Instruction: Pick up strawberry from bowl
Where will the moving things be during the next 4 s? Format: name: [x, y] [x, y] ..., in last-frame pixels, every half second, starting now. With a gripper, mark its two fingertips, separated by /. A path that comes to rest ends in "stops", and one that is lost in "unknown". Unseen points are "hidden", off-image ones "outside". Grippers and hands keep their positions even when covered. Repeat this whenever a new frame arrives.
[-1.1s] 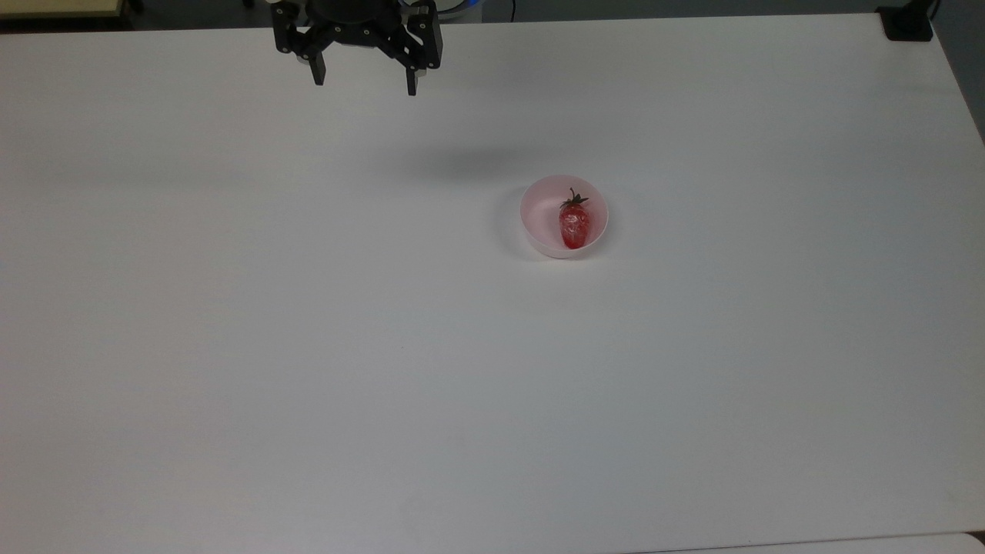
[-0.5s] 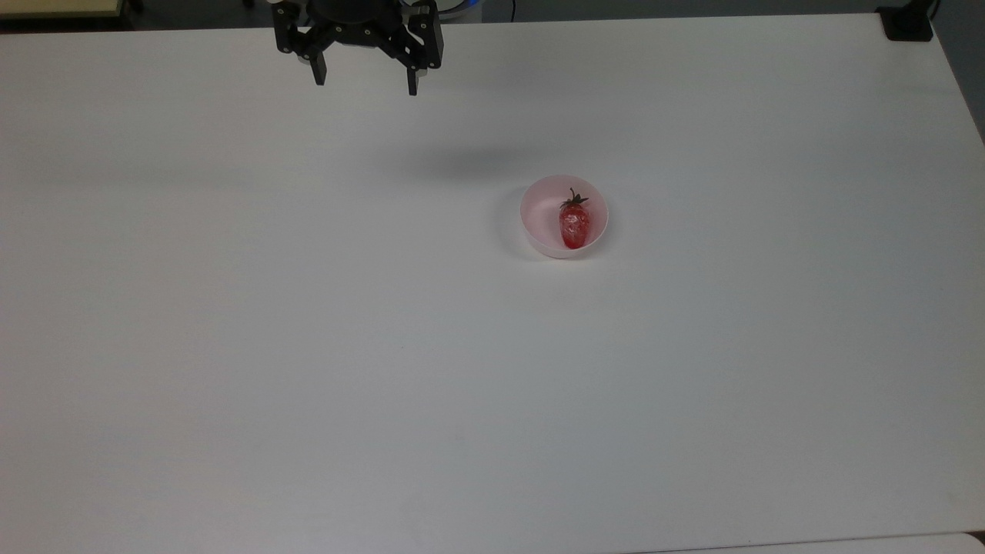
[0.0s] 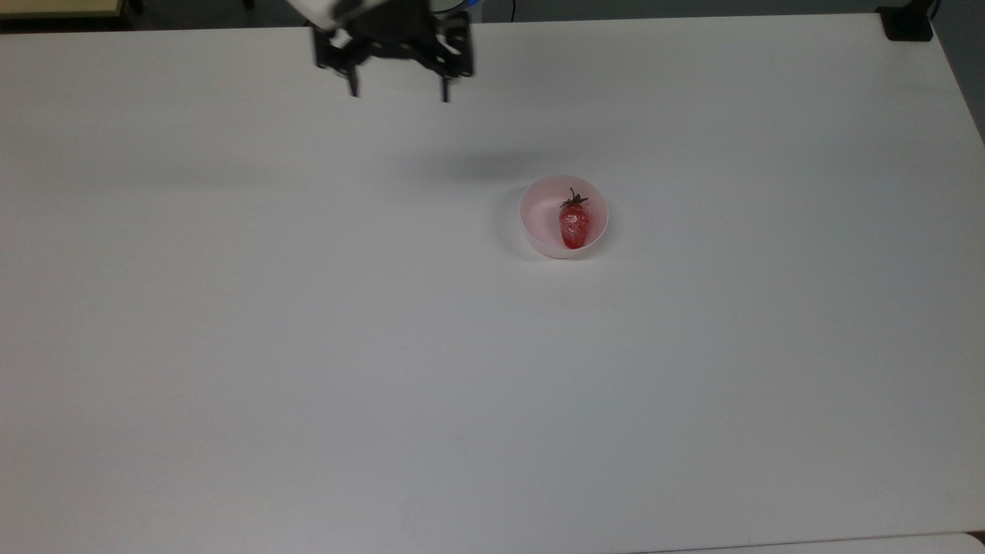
red strawberry: [574, 222] [574, 222] [574, 222] [577, 223] [573, 223] [553, 191] [376, 243] [357, 278] [363, 281]
gripper: [359, 92]/[441, 97] [486, 158]/[554, 156] [540, 211]/[594, 215] [557, 232]/[593, 236] [557, 232]/[584, 235] [539, 200]/[571, 200] [359, 251]/[390, 251] [333, 289]/[370, 289] [300, 224]/[376, 232]

